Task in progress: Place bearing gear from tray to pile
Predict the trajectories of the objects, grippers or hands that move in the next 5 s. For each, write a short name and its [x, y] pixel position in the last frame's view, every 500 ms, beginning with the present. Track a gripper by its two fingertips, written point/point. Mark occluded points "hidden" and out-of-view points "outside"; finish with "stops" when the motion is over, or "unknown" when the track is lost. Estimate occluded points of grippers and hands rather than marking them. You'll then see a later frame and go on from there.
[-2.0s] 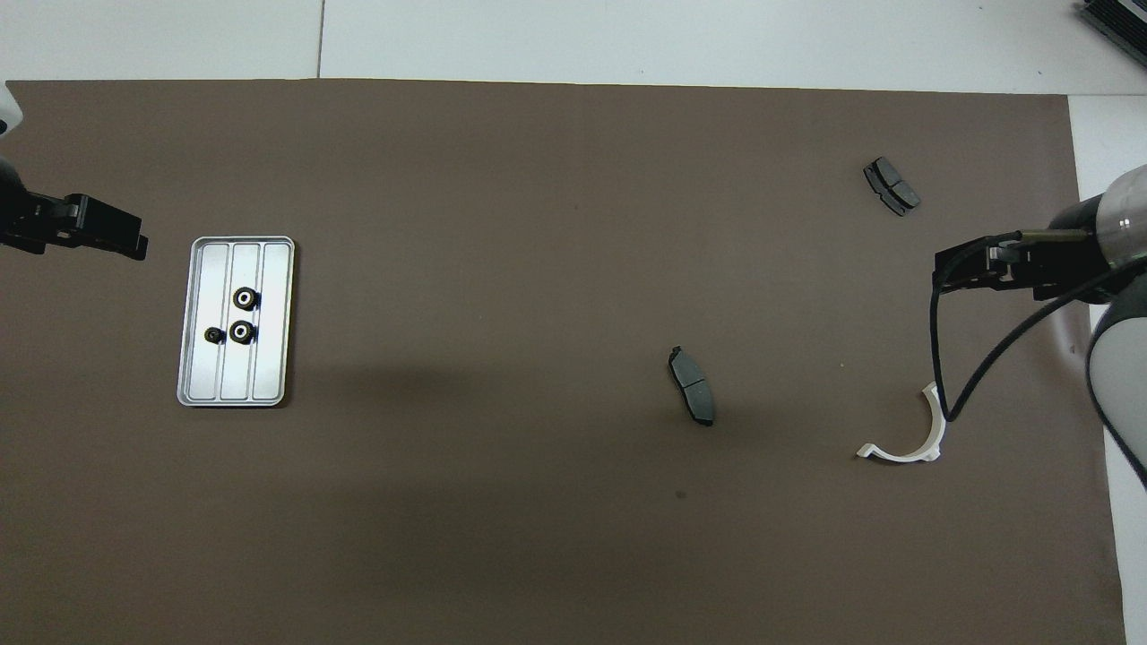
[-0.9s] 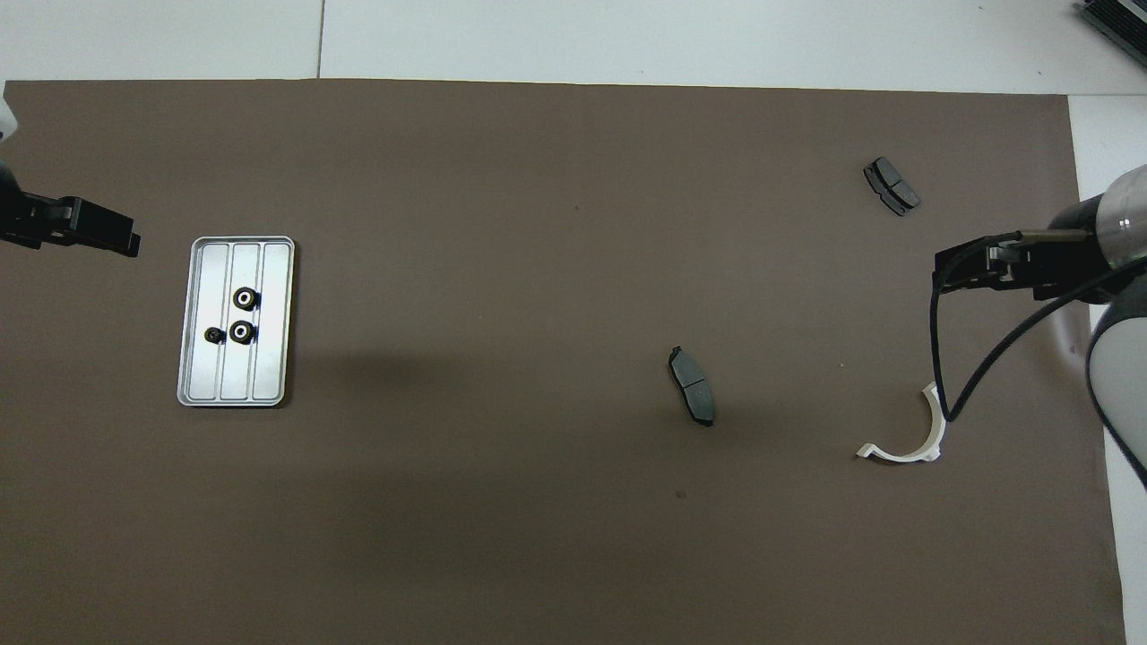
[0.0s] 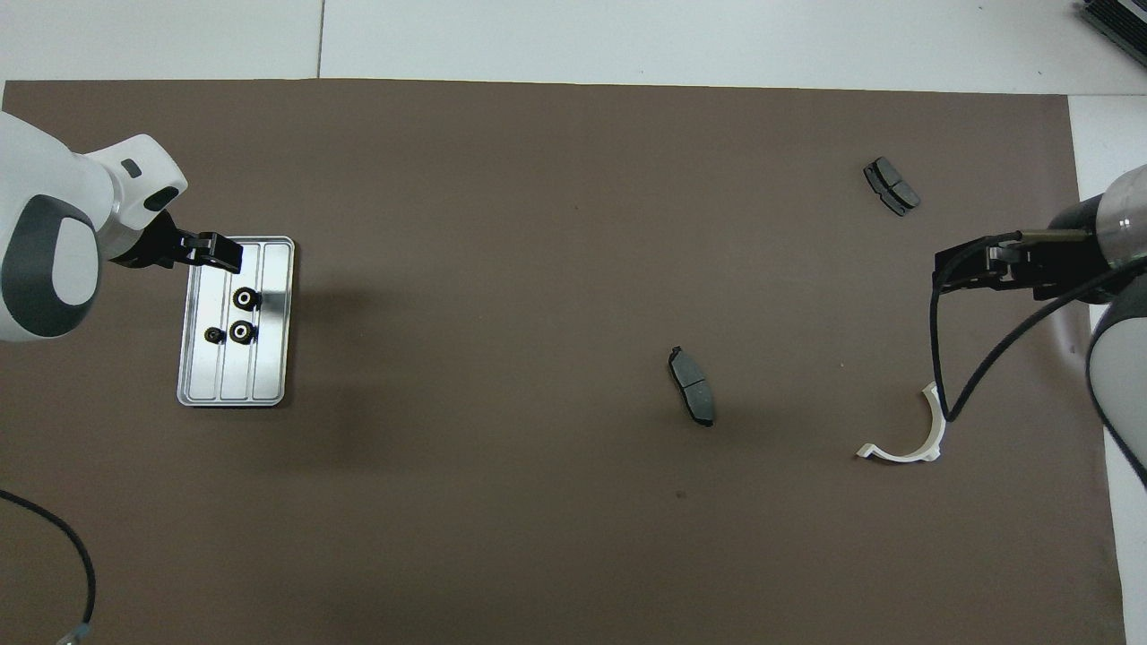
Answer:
black bearing gear: [246, 297] [246, 297] [246, 297] [246, 297] [246, 297] [246, 297] [272, 292] [357, 276] hidden hidden [550, 342]
robot's left gripper: [249, 273]/[193, 269] [256, 292]/[209, 288] [259, 300]/[219, 297] [255, 302]/[224, 299] [251, 301]/[228, 299] [251, 299]/[229, 297] [264, 266]/[240, 265] [435, 293]/[411, 297] [529, 329]/[506, 333] [575, 340]/[531, 348] [500, 281]/[440, 296]
robot's right gripper: [1037, 286]/[942, 281] [1037, 286]/[942, 281] [1037, 286]/[942, 281] [1037, 286]/[943, 281] [1037, 286]/[942, 281] [1037, 281]/[942, 276] [1036, 277]/[941, 272] [1034, 278]/[940, 273] [1028, 283]/[935, 278] [1018, 273]/[927, 268] [939, 260]/[852, 264]

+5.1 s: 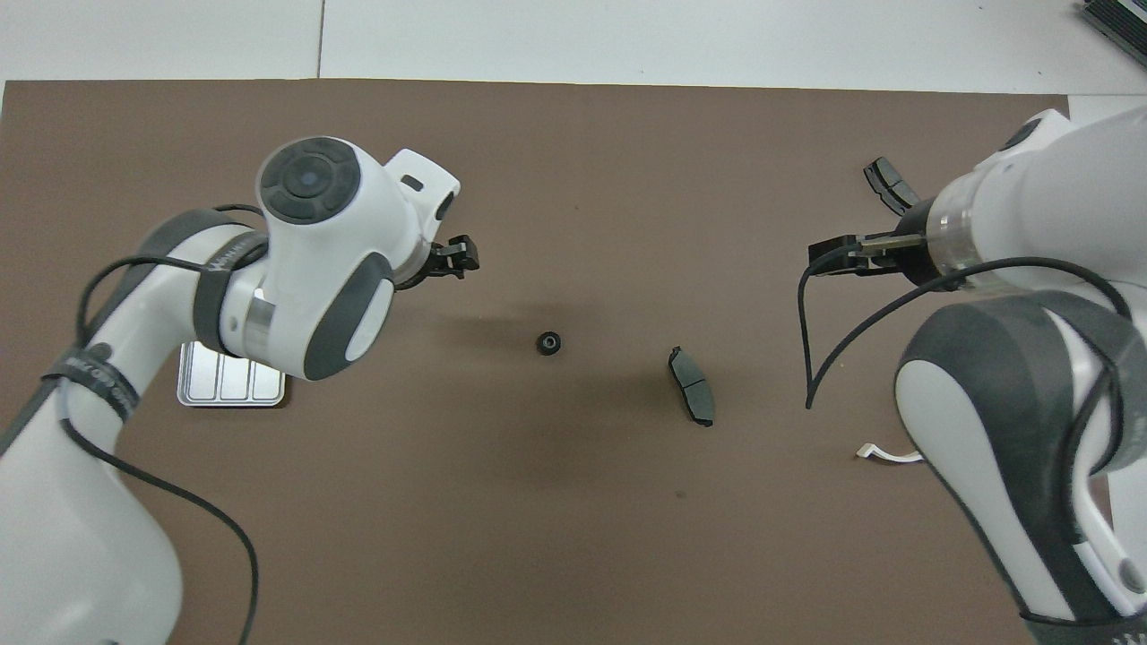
black bearing gear: hidden [242, 331] [242, 331] [242, 331] [243, 331] [246, 331] [249, 330] [246, 297] [271, 289] [328, 288] [459, 306]
robot's left gripper: [440, 264]/[378, 277] [286, 270]/[224, 272] [271, 309]/[219, 309] [263, 321]/[215, 320] [265, 323]/[223, 322] [260, 325]/[231, 324] [257, 319]/[233, 318] [252, 289]/[228, 288] [274, 283]/[249, 283] [329, 276]/[304, 279] [481, 304]/[456, 308]
robot's right gripper: [897, 259]/[812, 263] [730, 274]/[655, 278] [648, 303]/[578, 308] [593, 331]/[529, 337] [582, 322]/[521, 326] [582, 328]/[525, 332] [570, 332]/[533, 333] [567, 335]/[530, 336] [561, 335]/[538, 336] [625, 275]/[601, 272] [771, 262]/[747, 261]

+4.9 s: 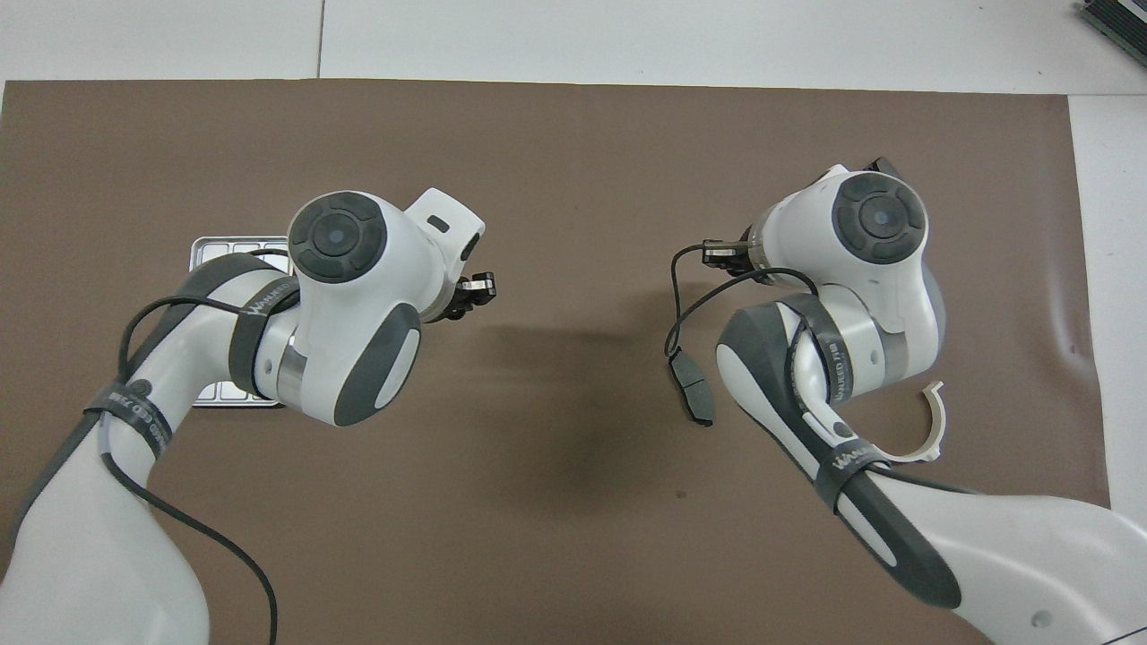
black bearing gear: [459, 306] hidden hidden [539, 342] [539, 342] [539, 342] [539, 342] hidden hidden hidden hidden
robot's left gripper: [460, 296]/[434, 300] [536, 325]/[512, 328] [562, 335]/[515, 340] [486, 283]/[433, 295] [311, 269]/[254, 273] [255, 305]/[217, 305] [243, 330]/[233, 330] [222, 332]/[212, 332] [202, 332]/[193, 332] [210, 327]/[180, 324] [215, 330]/[187, 328]
robot's right gripper: [749, 260]/[725, 258] [844, 282]/[821, 282] [864, 312]/[842, 313] [876, 309]/[826, 312] [787, 290]/[722, 291] [673, 301]/[607, 299] [590, 316]/[527, 316] [569, 326]/[514, 327] [559, 333]/[518, 334] [558, 336]/[535, 336] [593, 298]/[569, 297]

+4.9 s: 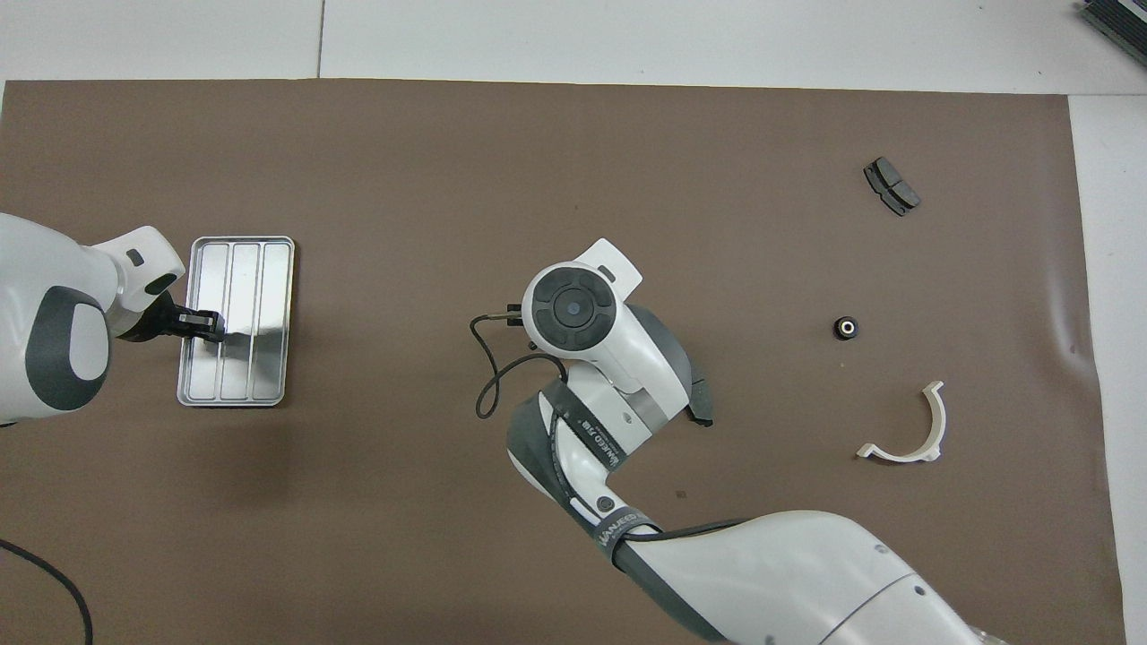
small black bearing gear: [213, 331] [218, 337] [220, 330] [267, 308] [425, 315] hidden hidden [541, 348] [541, 348] hidden hidden
robot's left gripper: [213, 329]/[185, 326] [219, 334]/[193, 332] [215, 333]/[198, 332] [255, 299]/[238, 299] [442, 320]/[426, 322] [539, 335]/[522, 338] [557, 331]/[513, 339] [420, 251]/[364, 264] [196, 254]/[114, 257] [131, 260]/[29, 261] [145, 247]/[47, 247]
robot's right gripper: [576, 312]/[552, 312] [713, 290]/[689, 289] [776, 327]/[753, 327] [795, 351]/[769, 351] [820, 328]/[756, 328] [840, 303]/[772, 303] [832, 279]/[763, 276] [737, 265]/[667, 267] [636, 295]/[568, 296] [579, 317]/[516, 317] [571, 327]/[520, 328]

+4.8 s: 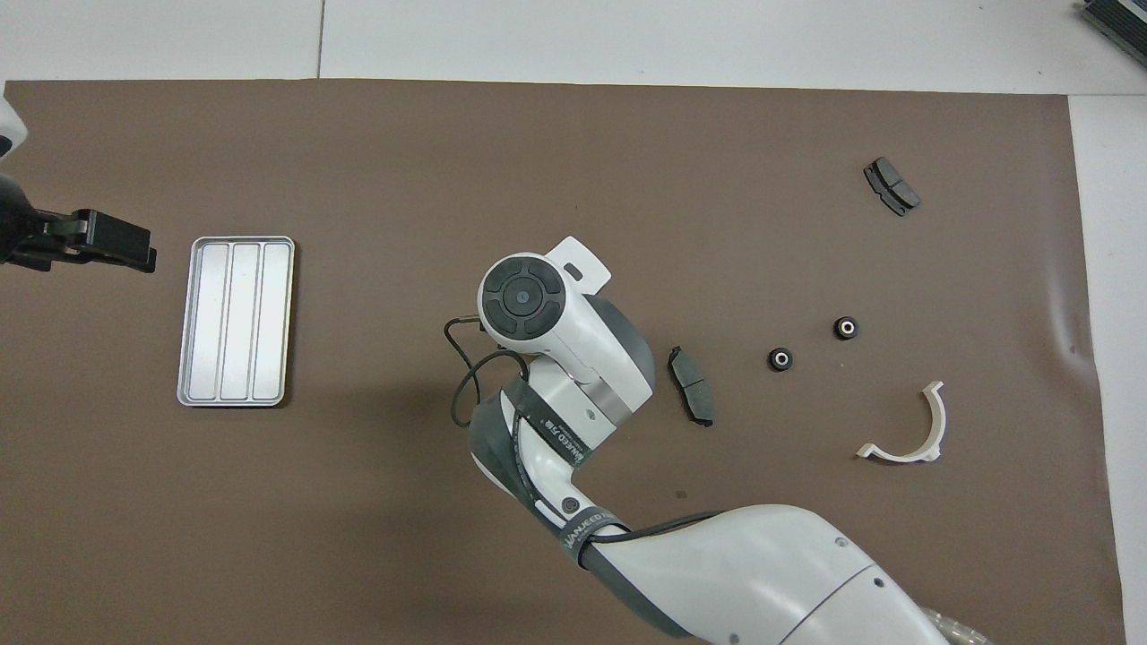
robot's left gripper: [140, 257]/[40, 256] [146, 237]/[49, 238] [109, 226]/[10, 231] [103, 226]/[3, 231] [111, 232]/[11, 235] [133, 257]/[37, 257] stops
robot's right gripper: [574, 321]/[516, 322] [569, 333]/[530, 334] [556, 348]/[520, 348] [552, 348]/[531, 348] [547, 339]/[532, 339] [642, 264]/[626, 262] [770, 249]/[754, 248] [783, 237]/[767, 236] [799, 223]/[755, 218] [850, 202]/[784, 194] [993, 234]/[910, 226]

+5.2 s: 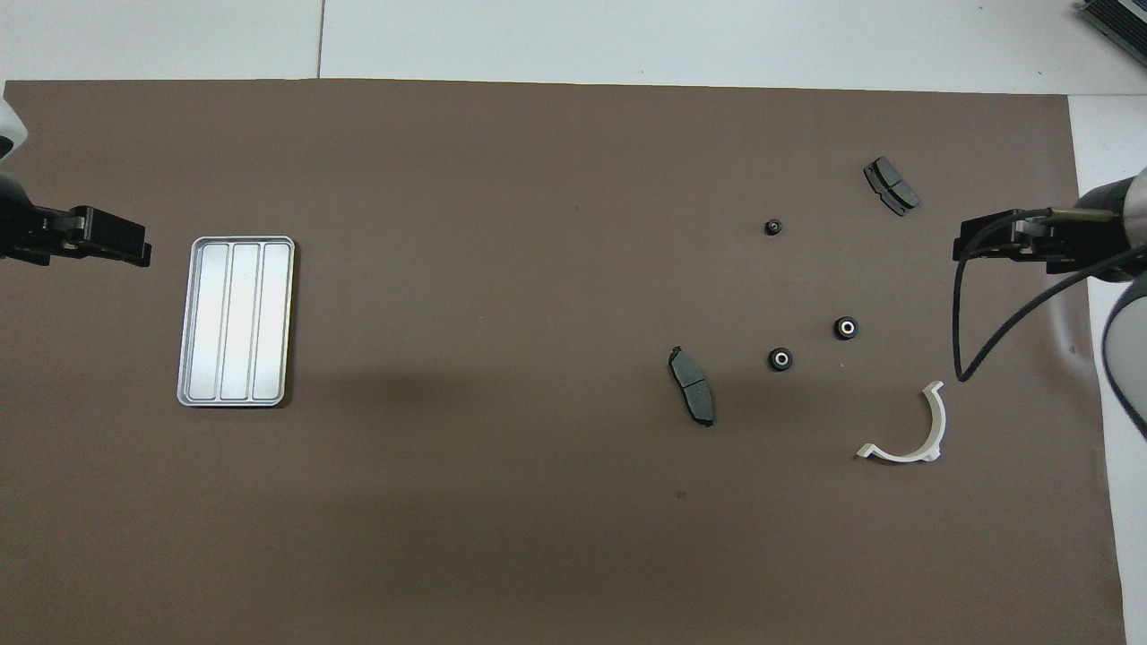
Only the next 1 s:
robot's right gripper: [1045, 258]/[957, 247] [1093, 277]/[996, 266] [1081, 281]/[986, 274]

